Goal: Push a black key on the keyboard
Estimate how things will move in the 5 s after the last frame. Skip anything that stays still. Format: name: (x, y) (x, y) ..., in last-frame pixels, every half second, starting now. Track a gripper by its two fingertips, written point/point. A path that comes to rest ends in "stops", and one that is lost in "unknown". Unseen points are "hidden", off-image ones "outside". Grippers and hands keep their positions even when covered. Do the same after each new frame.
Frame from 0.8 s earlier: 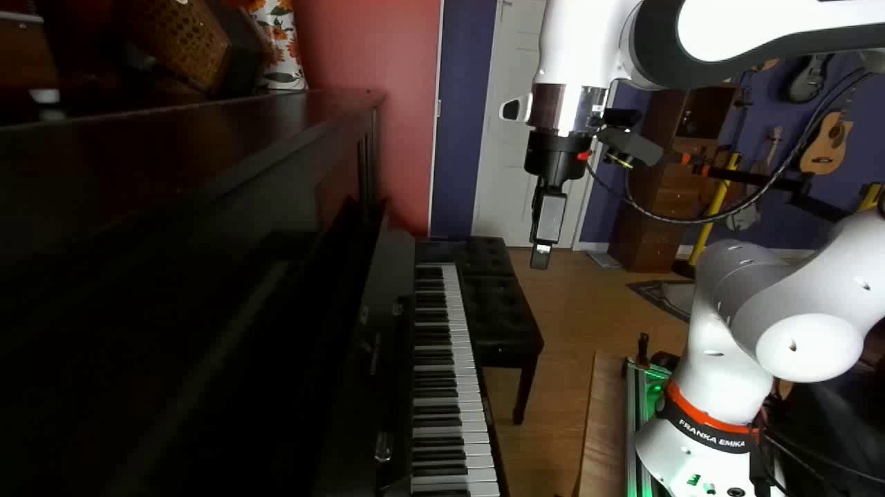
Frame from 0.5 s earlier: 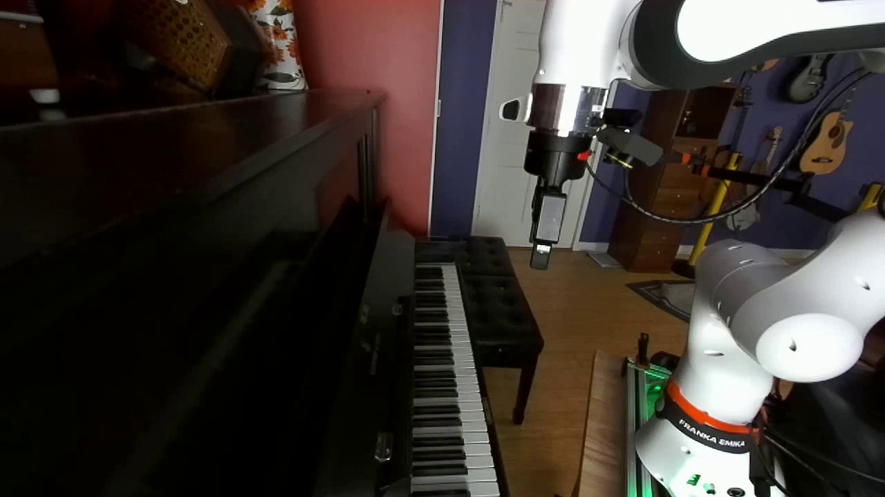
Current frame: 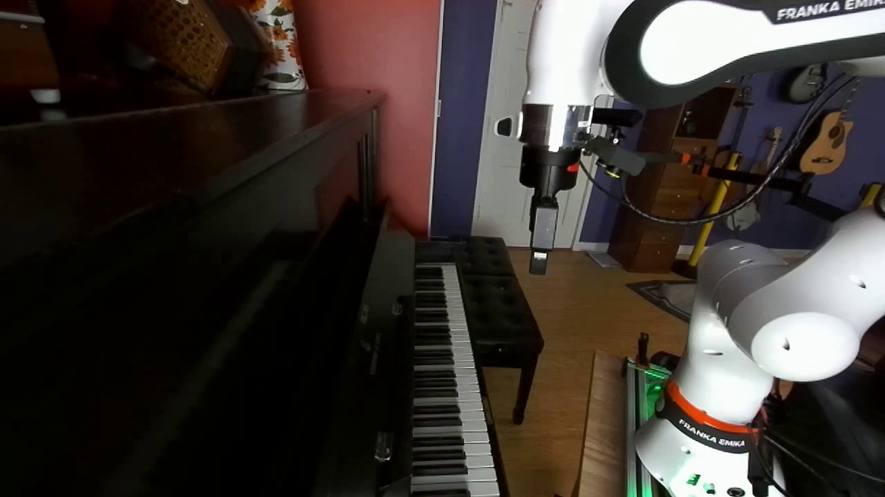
gripper: (535, 248)/(535, 272) (532, 267)/(540, 290) (526, 280)/(534, 302) (524, 278)/(532, 301) (489, 293)/(492, 317) (470, 323)/(470, 337) (455, 336)/(455, 337) (454, 336)/(454, 336) (450, 333)/(450, 333) (443, 338)/(443, 338) (441, 341)/(441, 341)

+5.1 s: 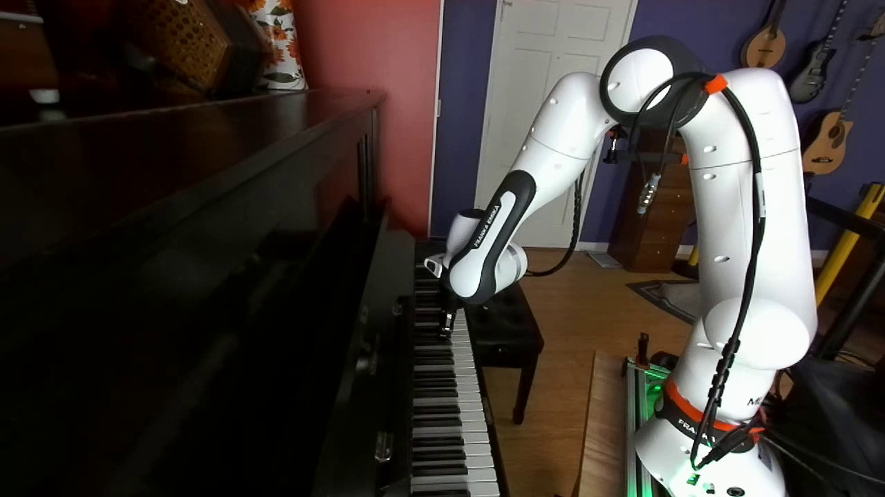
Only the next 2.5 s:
gripper: (441, 342)/(441, 342) (440, 344)/(440, 344) (440, 344)/(440, 344) (433, 337)/(433, 338) (432, 312)/(430, 327) (439, 290)/(433, 313)

